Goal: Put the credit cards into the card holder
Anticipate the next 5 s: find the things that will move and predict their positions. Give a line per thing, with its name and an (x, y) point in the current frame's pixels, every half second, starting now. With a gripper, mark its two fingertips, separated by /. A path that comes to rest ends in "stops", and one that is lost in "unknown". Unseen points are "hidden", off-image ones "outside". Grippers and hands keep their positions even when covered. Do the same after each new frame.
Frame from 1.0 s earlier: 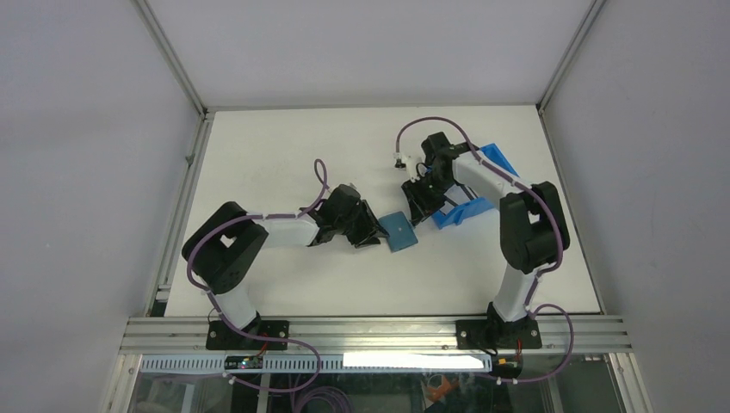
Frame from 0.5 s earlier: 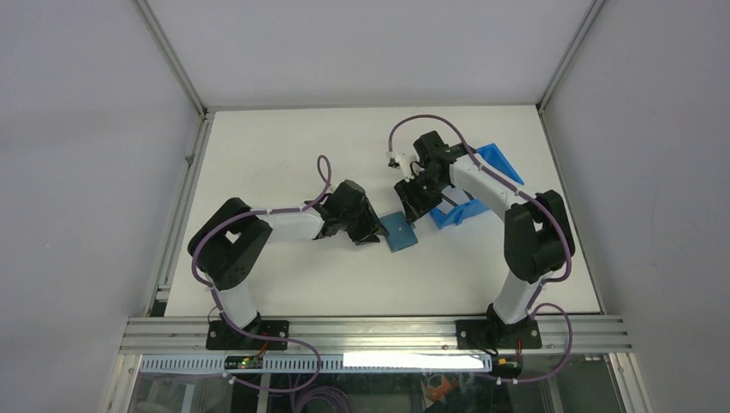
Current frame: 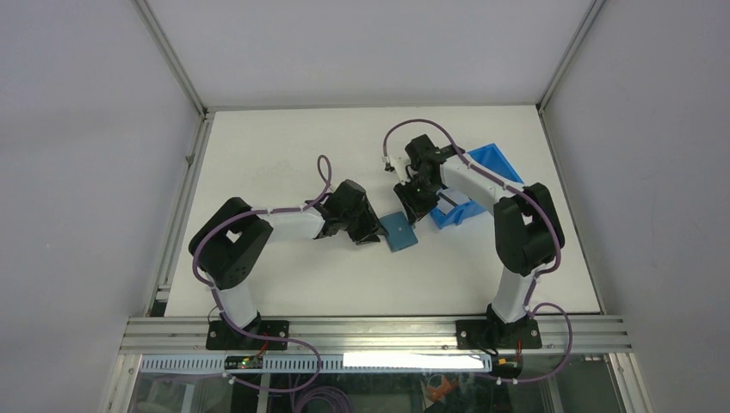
robot's left gripper: (379, 239)/(387, 233) (379, 238)/(387, 233) (384, 236)/(387, 234) (388, 235)/(390, 233) (390, 235)/(392, 233) (390, 235)/(392, 234) (390, 236)/(392, 234) (390, 236)/(392, 234) (390, 236)/(392, 235) (387, 237)/(394, 231) (334, 198)/(362, 192)
robot's right gripper: (411, 222)/(415, 219) (411, 221)/(412, 220) (411, 219)/(411, 219) (404, 221)/(404, 221) (405, 225)/(405, 225) (406, 226)/(406, 226) (405, 228)/(405, 228) (404, 229)/(404, 229) (404, 230)/(404, 230) (398, 235)/(405, 229) (430, 163)/(454, 146)

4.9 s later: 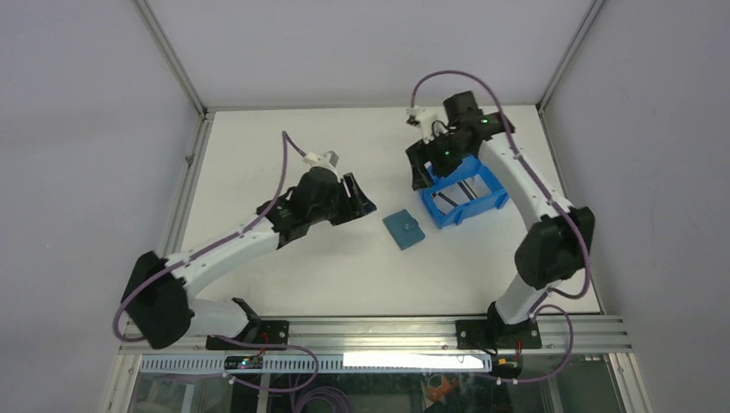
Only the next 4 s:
robot's left gripper: (359, 212)/(375, 207) (272, 187)/(296, 181) (275, 201)/(295, 193) (265, 220)/(278, 210) (254, 214)/(269, 207) (272, 203)/(296, 196) (279, 201)/(305, 195) stops
robot's right gripper: (413, 188)/(431, 174) (495, 125)/(524, 126) (514, 114)/(548, 122) (509, 130)/(541, 142) (510, 132)/(542, 146) (518, 132)/(550, 147) (522, 132)/(554, 148) stops

